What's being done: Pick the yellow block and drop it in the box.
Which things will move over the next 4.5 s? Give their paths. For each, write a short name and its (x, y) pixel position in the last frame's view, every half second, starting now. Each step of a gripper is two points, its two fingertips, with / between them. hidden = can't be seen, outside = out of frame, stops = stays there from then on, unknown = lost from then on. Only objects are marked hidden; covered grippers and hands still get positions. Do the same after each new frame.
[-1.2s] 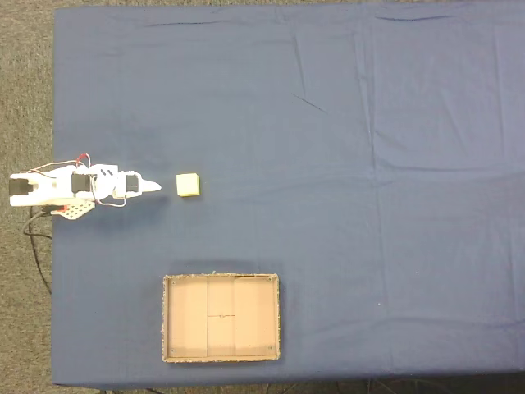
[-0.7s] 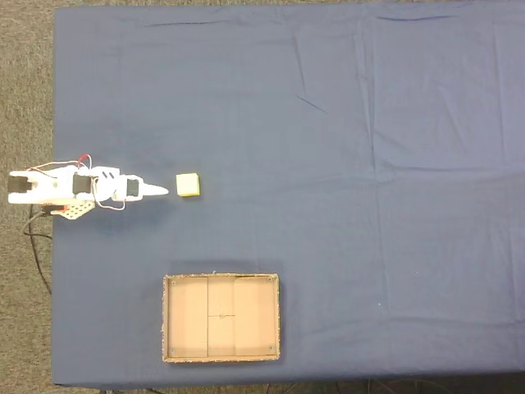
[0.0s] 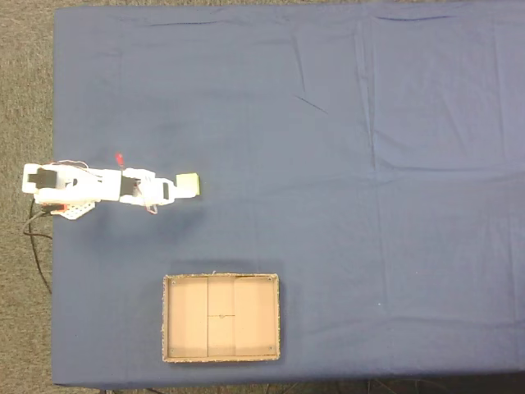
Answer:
yellow block: (188, 185) (184, 215) (181, 245) (192, 281) (226, 324) (221, 328) stops
gripper: (169, 198)/(190, 194) (178, 187)/(199, 182) (185, 191)/(199, 188) (185, 326)/(195, 328) (205, 314)/(224, 319) (168, 219)/(171, 219) (165, 184)/(165, 184) (158, 188)/(158, 188) stops

